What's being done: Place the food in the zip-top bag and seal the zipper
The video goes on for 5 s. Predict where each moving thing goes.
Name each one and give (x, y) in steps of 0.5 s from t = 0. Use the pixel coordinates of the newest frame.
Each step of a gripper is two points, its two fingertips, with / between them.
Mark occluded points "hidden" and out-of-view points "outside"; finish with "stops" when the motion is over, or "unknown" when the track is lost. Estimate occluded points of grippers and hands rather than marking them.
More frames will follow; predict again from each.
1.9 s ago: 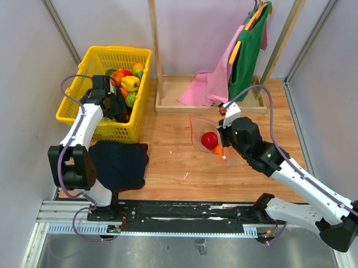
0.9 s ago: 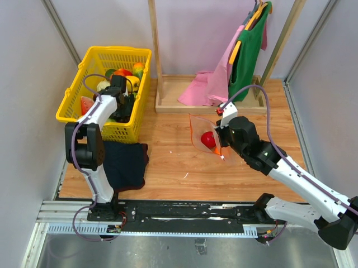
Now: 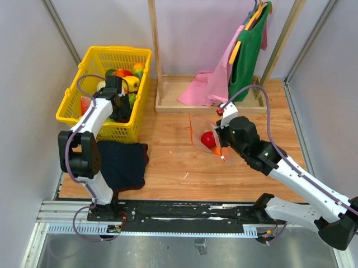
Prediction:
robot's left gripper: (119, 118)/(128, 116) (112, 109)/(122, 107) (111, 100)/(120, 97) (134, 100)/(141, 99) (171, 110)/(177, 113) (197, 120)/(203, 125) (201, 128)/(208, 133) (198, 128)/(208, 135) (189, 125)/(200, 131) (179, 140)/(190, 143) (174, 137)/(186, 139)
robot's right gripper: (217, 130)/(217, 130) (217, 130)/(217, 130) (216, 130)/(216, 130) (214, 129)/(214, 129) (211, 129)/(211, 129) stops

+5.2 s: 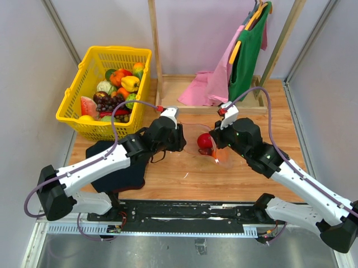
clear zip-top bag with orange zipper: (207, 144) (201, 141) (197, 147) (202, 144) (207, 141) stops
red apple: (205, 141) (188, 142) (185, 148) (195, 142) (204, 136) (203, 137) stops
orange fruit: (220, 155) (203, 159) (195, 166) (208, 159) (221, 152) stops
dark purple plum: (205, 151) (194, 152) (190, 155) (198, 151) (206, 148) (204, 149) stops
robot's left gripper: (179, 141)/(186, 142) (192, 124)/(192, 124) (188, 135)/(188, 135) (187, 133)/(188, 133) (188, 138)/(188, 138) (186, 133)/(187, 134) (176, 128)/(186, 130) (137, 108)/(157, 108) (101, 102)/(122, 97) (101, 118)/(119, 114) (101, 122)/(118, 119)
robot's right gripper: (210, 131)/(210, 131) (215, 130)/(216, 130) (213, 132)/(213, 132) (214, 126)/(215, 126) (214, 130)/(214, 130) (219, 127)/(219, 127) (218, 128)/(218, 128) (216, 128)/(217, 128) (214, 128)/(215, 128) stops

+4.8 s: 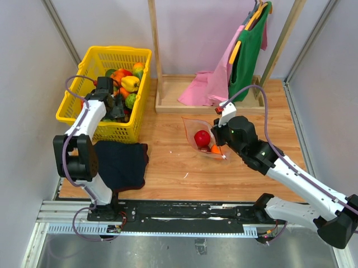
clear zip-top bag with orange zipper: (206, 140) (206, 140) (206, 140) (206, 140) (205, 140) (205, 140) (206, 141) (205, 143) (204, 145) stops
light green cabbage: (109, 121) (108, 121) (109, 116) (124, 112) (151, 112) (182, 120) (196, 134) (198, 143) (201, 149) stops
robot's left gripper: (102, 121)/(119, 117) (104, 123)/(113, 121) (107, 114)/(113, 113) (112, 99)/(119, 98) (146, 100)/(153, 102) (181, 110)/(187, 114) (195, 127)/(199, 134) (198, 139)/(200, 148) (204, 142)/(206, 155) (204, 138)/(207, 158) (197, 127)/(205, 147)
robot's right gripper: (212, 129)/(212, 129) (212, 129)/(212, 129) (211, 129)/(212, 129) (211, 130)/(211, 130) (209, 131)/(209, 130) (208, 131)/(208, 131) (208, 131)/(209, 131) (206, 132)/(207, 132) stops

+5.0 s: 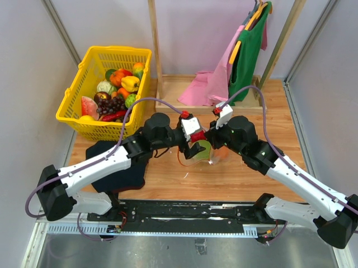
bunch of red grapes: (111, 105) (111, 105) hidden (111, 105) (111, 105) (111, 106) (111, 106) (112, 103) (115, 99) (132, 101) (159, 113)
robot's left gripper: (199, 128)/(206, 148) (173, 113)/(191, 127) (128, 104)/(151, 105) (96, 105)/(115, 95) (99, 109)/(112, 97) (97, 109)/(109, 99) (99, 99)/(101, 98) (96, 90)/(96, 90) (107, 79)/(107, 79) (133, 80)/(133, 80) (164, 95)/(164, 95)

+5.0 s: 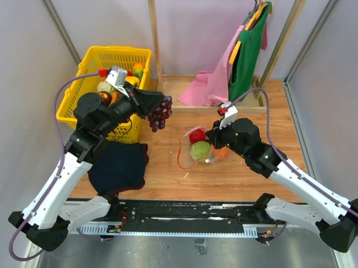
bunch of red grapes: (159, 113) (187, 130) (196, 142) (199, 146) (199, 149) (196, 154) (200, 154) (202, 151) (202, 149) stops
robot's left gripper: (163, 94)/(163, 95) (189, 111)/(189, 111) (203, 127)/(203, 128) (207, 126)/(207, 127) (206, 128)/(206, 128) (201, 143)/(201, 144) (207, 142)/(207, 142) (199, 130)/(209, 140) (189, 130)/(204, 140) (172, 148)/(188, 152) (182, 155)/(182, 155)

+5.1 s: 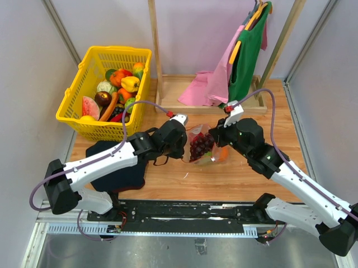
clear zip-top bag with orange zipper: (204, 146) (199, 144) (194, 145) (197, 143) (200, 142) stops
red apple: (197, 140) (191, 138) (186, 138) (190, 137) (194, 135) stops
orange fruit: (220, 153) (207, 160) (195, 165) (199, 164) (204, 162) (207, 161) (210, 161) stops
light green cabbage: (202, 155) (193, 152) (183, 150) (187, 149) (191, 147) (194, 147) stops
robot's left gripper: (184, 152)/(184, 152) (189, 128)/(189, 128) (180, 131)/(180, 131) (187, 128)/(187, 128) (185, 129)/(185, 129) (178, 125)/(188, 127) (149, 104)/(167, 104) (102, 100)/(121, 93) (86, 115)/(105, 108) (77, 116)/(95, 108) (77, 127)/(95, 122)
robot's right gripper: (210, 130)/(210, 130) (215, 131)/(216, 131) (212, 130)/(212, 130) (219, 127)/(219, 127) (220, 127)/(220, 127) (220, 127)/(220, 127) (219, 127)/(220, 127) (219, 127)/(220, 127) (219, 127)/(219, 127) (217, 128)/(217, 128) (216, 129)/(216, 129)

